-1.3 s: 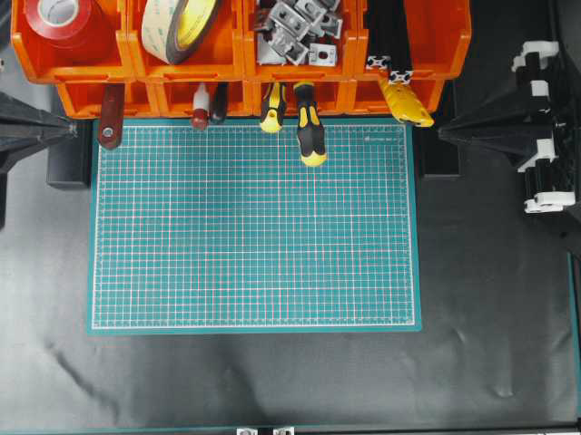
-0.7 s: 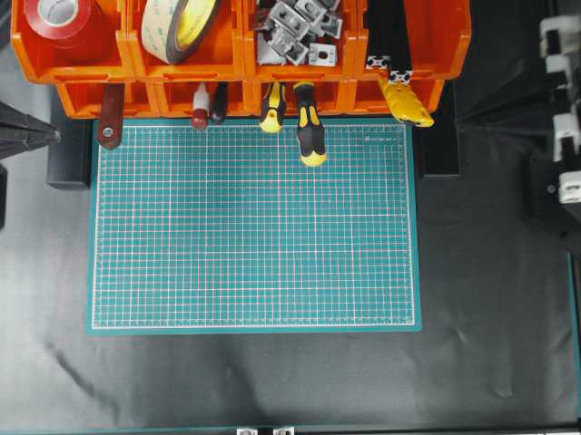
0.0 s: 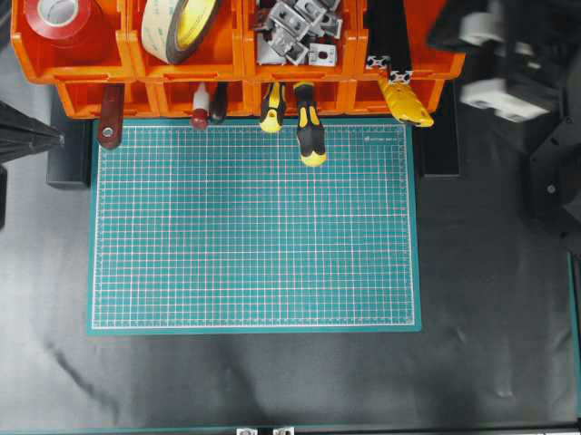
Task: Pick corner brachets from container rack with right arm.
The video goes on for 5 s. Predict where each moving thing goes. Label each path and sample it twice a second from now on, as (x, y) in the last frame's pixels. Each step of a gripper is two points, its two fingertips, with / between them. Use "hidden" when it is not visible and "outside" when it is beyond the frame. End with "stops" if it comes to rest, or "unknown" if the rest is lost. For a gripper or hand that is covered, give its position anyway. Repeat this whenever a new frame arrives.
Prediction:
metal corner bracket: (288, 18) (288, 18) (288, 18) (286, 17) (283, 17) (284, 15) (292, 13) (299, 13) (388, 110) (438, 218) (343, 280)
robot's left gripper: (66, 129)/(65, 137) (63, 132)/(62, 140) (61, 133)/(60, 140) (61, 133)/(60, 140) (61, 133)/(60, 140) (61, 132)/(60, 140) (61, 132)/(60, 140) (57, 130)/(56, 138) (43, 127)/(41, 135) (6, 113)/(4, 121) outside
robot's right gripper: (421, 39)/(423, 27) (334, 43)/outside (307, 50)/outside (292, 42)/outside (294, 35)/outside (293, 15)/outside (298, 10)/outside outside (399, 68)/(401, 9) (423, 271)/(406, 224) (317, 305)/(298, 274)

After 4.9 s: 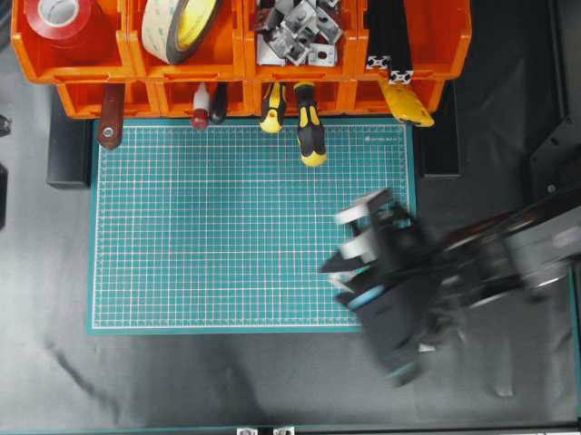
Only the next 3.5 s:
metal corner bracket: (343, 280) hidden hidden hidden hidden (313, 302) stops
robot's left gripper: outside (1, 112)/outside (2, 112)/(0, 121) (5, 114)/(3, 123) (3, 117)/(1, 125) outside outside outside
robot's right gripper: (338, 307)/(320, 272) (279, 299)/(260, 270) (277, 300)/(258, 270) (278, 310)/(246, 258) (288, 306)/(264, 243) (379, 283)/(360, 207) (518, 232)/(498, 156) (566, 203)/(548, 129)

